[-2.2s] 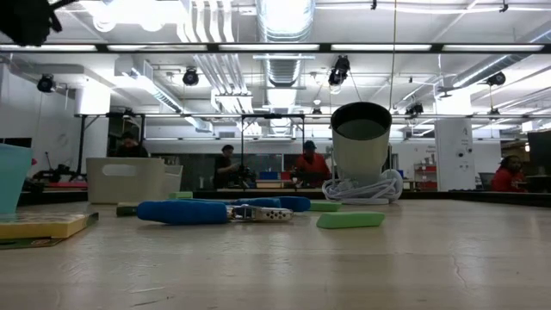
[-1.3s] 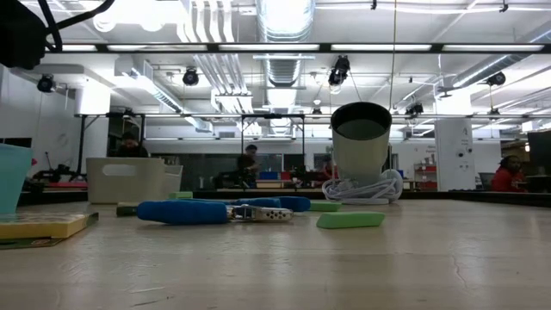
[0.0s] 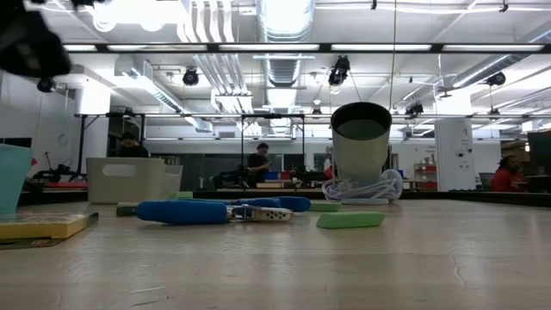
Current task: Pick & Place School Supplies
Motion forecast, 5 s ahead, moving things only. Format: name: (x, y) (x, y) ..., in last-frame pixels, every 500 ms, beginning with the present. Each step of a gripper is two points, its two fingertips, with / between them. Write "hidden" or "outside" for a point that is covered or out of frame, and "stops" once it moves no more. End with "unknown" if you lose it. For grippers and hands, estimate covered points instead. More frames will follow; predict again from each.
robot's left gripper: outside outside outside outside (179, 2)/outside (151, 37)/(156, 26) (140, 88)/(147, 74) (117, 137)/(130, 118) (104, 159)/(120, 143) (105, 175)/(123, 161) (107, 174)/(124, 160)

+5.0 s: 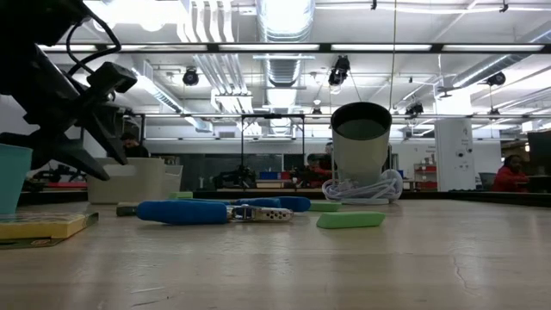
blue-handled metal hole punch: (263, 205) (263, 205) (263, 205) (263, 205) (263, 205) (263, 205) (263, 205) (263, 205) (274, 205) (325, 206) (346, 205)
flat yellow-green crayon pack: (164, 209) (164, 209) (164, 209) (164, 209) (164, 209) (164, 209) (164, 209) (169, 209) (202, 208) (251, 208) (247, 208)
robot's left gripper: (107, 174)/(124, 160) (110, 171)/(127, 156) (115, 167)/(132, 151) (117, 166)/(134, 150) (121, 164)/(138, 148) (121, 163)/(138, 147) (137, 161)/(152, 145) (150, 193)/(166, 180) (194, 208)/(211, 197) (271, 221)/(287, 210) (302, 215)/(319, 203)
robot's right gripper: outside outside outside outside outside outside/(298, 0) (269, 22)/(269, 22) (274, 13)/(274, 13) (291, 35)/(291, 35) (335, 42)/(335, 42) (366, 51)/(366, 51)

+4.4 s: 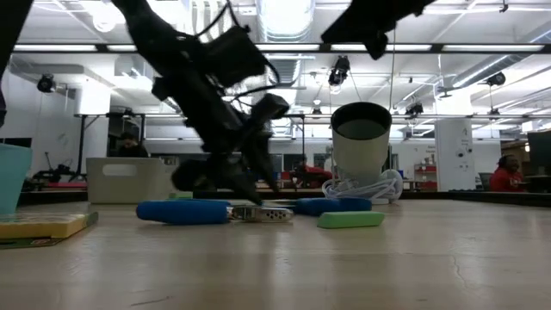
blue-handled metal hole punch: (320, 206) (341, 205) (363, 205) (375, 205) stops
flat yellow-green crayon pack: (251, 208) (248, 208) (245, 208) (241, 208) (237, 208) stops
robot's left gripper: (255, 217)/(271, 207) (315, 216)/(331, 203) (253, 214)/(269, 205) (231, 214)/(241, 209) (235, 211)/(238, 212) (246, 150)/(255, 142) (233, 139)/(249, 129) (214, 161)/(230, 146) (190, 179)/(208, 166) (166, 193)/(186, 183) (168, 199)/(188, 187)
robot's right gripper: (324, 40)/(324, 40) (365, 48)/(365, 48) (351, 63)/(351, 63) (321, 86)/(321, 86) (315, 76)/(315, 76) (314, 77)/(314, 77) (288, 102)/(288, 102) (274, 147)/(274, 147) (251, 159)/(251, 159) (243, 174)/(243, 174) (244, 176)/(244, 176)

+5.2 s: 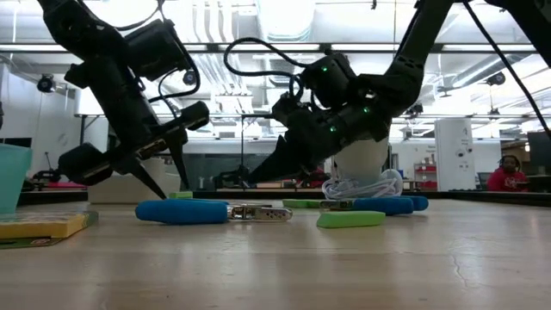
robot's left gripper: (169, 198)/(189, 187) (171, 197)/(191, 186) (169, 204)/(189, 192) (197, 213)/(215, 199) (198, 211)/(215, 197) (198, 211)/(215, 197) (197, 211)/(214, 197) (195, 209)/(213, 196) (195, 209)/(213, 196) (200, 206)/(216, 193) (201, 204)/(217, 191)
robot's right gripper: (247, 178)/(247, 178) (242, 206)/(242, 206) (249, 206)/(249, 206) (249, 206)/(249, 206) (253, 209)/(253, 209) (254, 211)/(254, 211) (255, 212)/(255, 212) (255, 212)/(255, 212) stops

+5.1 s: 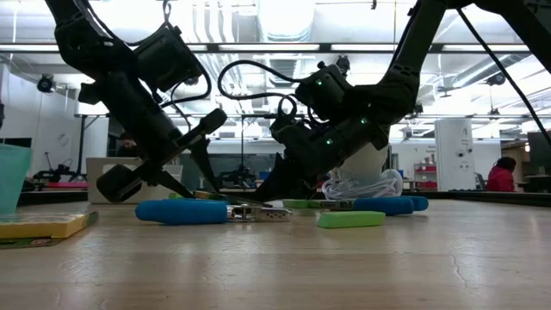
flat yellow-green crayon pack: (232, 200) (232, 200) (233, 199) (236, 198) (245, 185) (245, 162) (220, 124) (184, 72) (130, 46) (47, 34) hidden
robot's left gripper: (201, 204)/(217, 191) (203, 203)/(216, 193) (208, 199)/(214, 194) (209, 198)/(214, 193) (220, 181)/(225, 176) (229, 151)/(234, 146) (198, 121)/(203, 116) (180, 71)/(183, 64) (138, 51)/(144, 43) (44, 24)/(53, 19) outside
robot's right gripper: (258, 215)/(258, 215) (258, 215)/(258, 215) (256, 203)/(256, 203) (265, 139)/(265, 139) (269, 105)/(269, 105) (271, 110)/(271, 110) (271, 111)/(271, 111) (273, 113)/(273, 113) stops

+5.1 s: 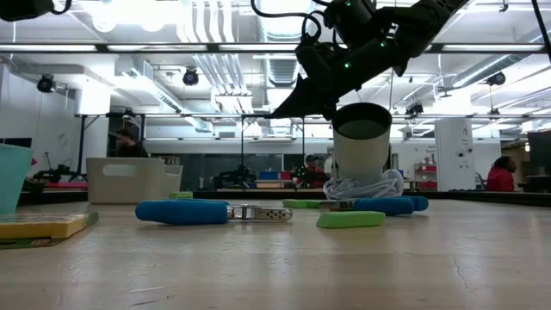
robot's left gripper: outside outside outside outside outside outside (92, 42)/(109, 30) (166, 2)/outside outside outside outside
robot's right gripper: (274, 115)/(274, 115) (274, 115)/(274, 115) (275, 116)/(275, 116) (275, 116)/(275, 116) (275, 116)/(275, 116) (275, 116)/(275, 116) (275, 117)/(275, 117) (268, 105)/(268, 105) (258, 80)/(258, 80) (181, 118)/(181, 118) (77, 88)/(77, 88)

